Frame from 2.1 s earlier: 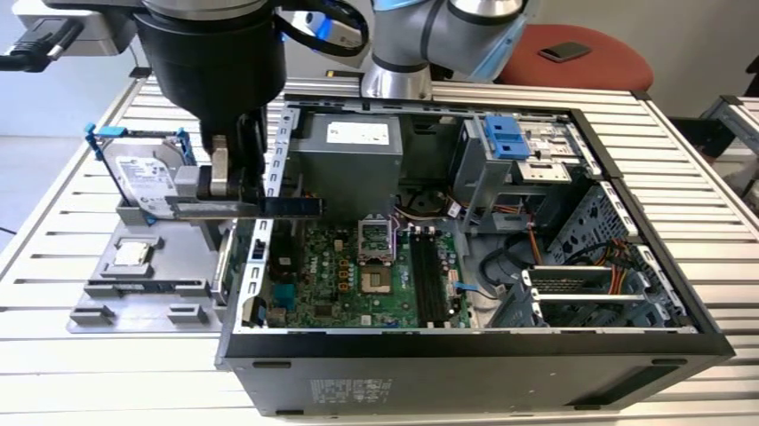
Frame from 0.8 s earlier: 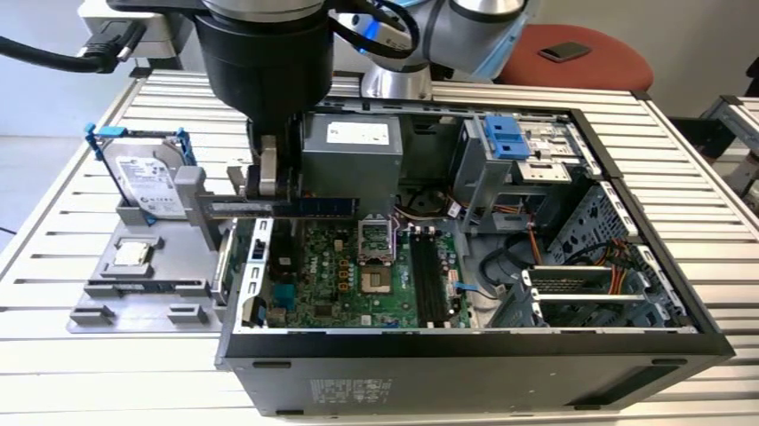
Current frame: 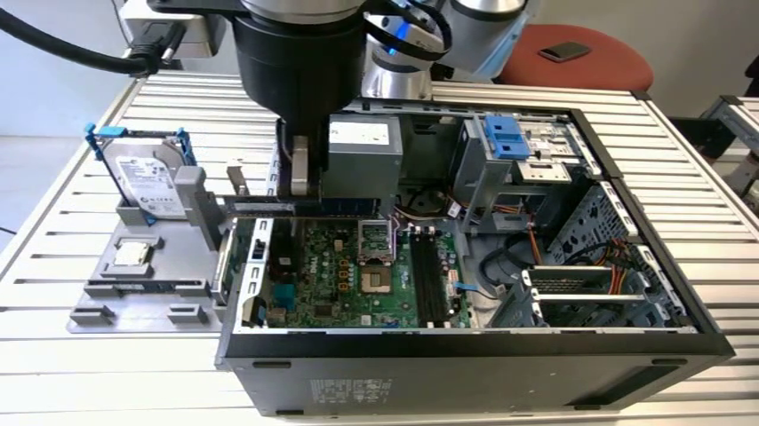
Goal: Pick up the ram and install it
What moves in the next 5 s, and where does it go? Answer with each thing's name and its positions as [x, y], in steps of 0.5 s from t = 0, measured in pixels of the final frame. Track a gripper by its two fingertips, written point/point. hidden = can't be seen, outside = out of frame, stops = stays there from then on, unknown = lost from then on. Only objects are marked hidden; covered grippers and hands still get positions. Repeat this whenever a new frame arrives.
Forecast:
RAM stick: [301, 207] [315, 207] [327, 207] [341, 207] [353, 207] [366, 207] [378, 207] [391, 207] [404, 207] [416, 207] [428, 207]
gripper: [308, 209]/[308, 209] [321, 209]/[321, 209] [334, 209]/[334, 209] [346, 209]/[346, 209] [359, 209]/[359, 209] [371, 209]/[371, 209] [383, 209]/[383, 209] [396, 209]/[396, 209] [409, 209]/[409, 209] [422, 209]/[422, 209] [433, 209]/[433, 209]

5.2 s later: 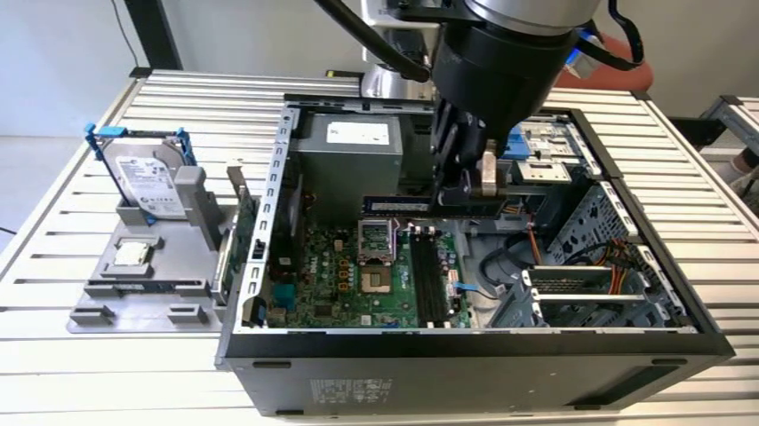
RAM stick: [433, 207] [442, 207] [448, 207] [449, 206] [449, 206] [449, 199] [447, 192] [446, 185] [445, 176] [444, 169] [445, 168]
gripper: [437, 209]/[437, 209] [447, 209]/[447, 209] [454, 209]/[454, 209] [454, 209]/[454, 209] [454, 208]/[454, 208] [452, 201]/[452, 201] [451, 194]/[451, 194] [449, 186]/[449, 186] [447, 178]/[447, 178] [445, 171]/[445, 171] [447, 169]/[447, 169]

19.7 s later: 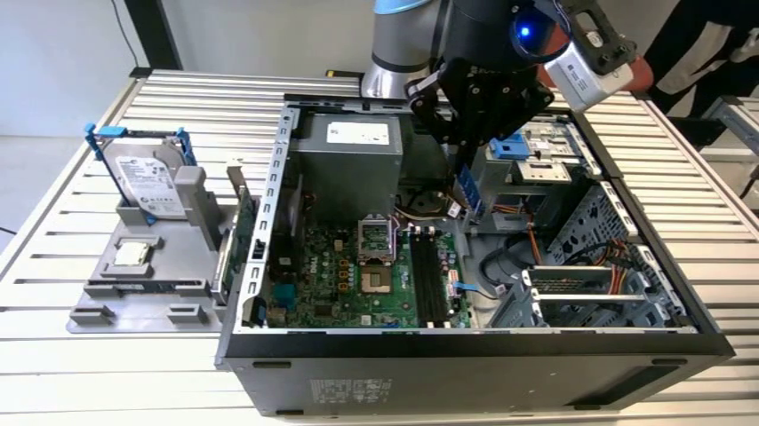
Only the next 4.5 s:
RAM stick: [459, 166] [459, 166] [459, 166] [459, 169] [462, 179] [463, 188] [463, 195] [460, 202] [457, 208] [455, 212]
gripper: [458, 167]/[458, 167] [458, 168]/[458, 168] [458, 168]/[458, 168] [459, 171]/[459, 171] [462, 180]/[462, 180] [461, 185]/[461, 185] [460, 191]/[460, 191] [458, 197]/[458, 197] [457, 203]/[457, 203] [457, 207]/[457, 207]

